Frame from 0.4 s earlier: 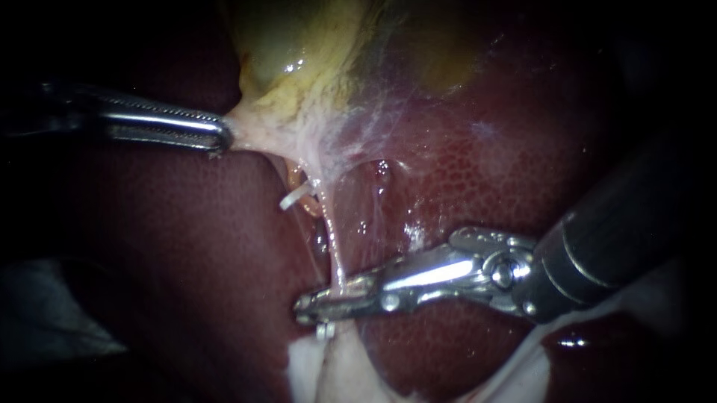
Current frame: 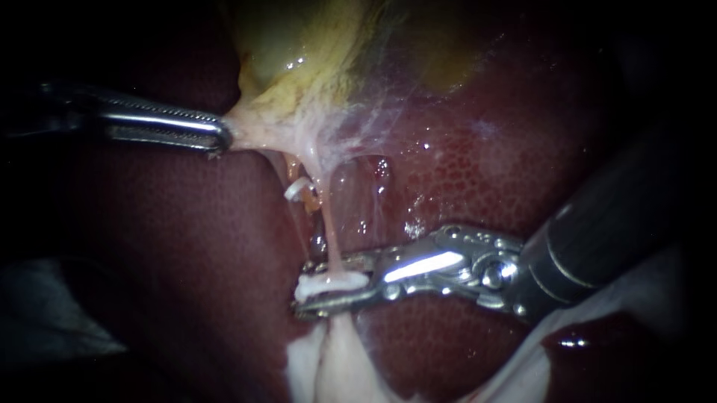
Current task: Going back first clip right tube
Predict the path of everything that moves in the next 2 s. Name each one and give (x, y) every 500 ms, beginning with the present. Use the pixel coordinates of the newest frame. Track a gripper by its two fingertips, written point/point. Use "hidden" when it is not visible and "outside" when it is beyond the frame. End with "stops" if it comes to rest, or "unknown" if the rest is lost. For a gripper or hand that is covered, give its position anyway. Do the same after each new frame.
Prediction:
white surgical clip: (334, 282) (334, 276) (333, 276) (343, 281) (348, 283)
left gripper: (229, 128)/(226, 147) (226, 128)/(224, 147) (224, 128)/(222, 147) (245, 136)/(242, 154) (258, 141)/(254, 158)
right gripper: (306, 270)/(297, 308) (339, 238)/(317, 282) (411, 212)/(411, 278) (440, 194)/(439, 264) (457, 184)/(456, 255)

